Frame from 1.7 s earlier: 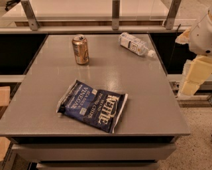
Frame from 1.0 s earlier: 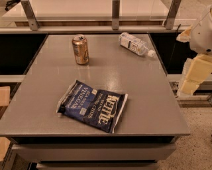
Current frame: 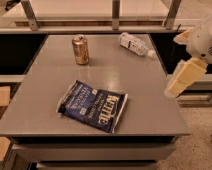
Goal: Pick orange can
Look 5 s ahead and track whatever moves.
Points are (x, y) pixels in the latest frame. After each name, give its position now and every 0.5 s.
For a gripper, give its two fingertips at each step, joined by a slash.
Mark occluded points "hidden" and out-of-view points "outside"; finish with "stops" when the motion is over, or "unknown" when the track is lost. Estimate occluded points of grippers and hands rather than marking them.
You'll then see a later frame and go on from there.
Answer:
robot gripper: (168, 94)/(174, 40) (159, 91)/(173, 39) (151, 87)/(172, 40) (144, 83)/(168, 41) (136, 79)/(161, 41) (129, 75)/(152, 41) (123, 72)/(143, 40) (117, 70)/(138, 39) (109, 69)/(132, 39) (102, 69)/(129, 39) (100, 69)/(129, 39)

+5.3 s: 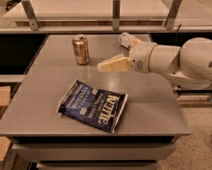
robot gripper: (98, 67)/(129, 38) (92, 64)/(126, 35) (86, 61)/(120, 33) (81, 58)/(113, 30) (77, 57)/(108, 30) (74, 57)/(104, 32) (71, 57)/(100, 34) (67, 57)/(96, 33) (64, 57)/(92, 33) (61, 56)/(89, 33) (59, 56)/(86, 33)

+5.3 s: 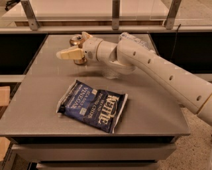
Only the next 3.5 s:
orange can: (79, 49) (76, 50) (73, 51) (72, 51) (74, 49) (76, 47) (78, 41) (79, 36)
robot gripper: (58, 55)/(83, 33) (59, 51)/(79, 35) (60, 48)/(74, 37) (59, 47)/(73, 37) (61, 45)/(75, 35) (64, 42)/(78, 32) (65, 36)/(80, 26) (65, 30)/(80, 19)

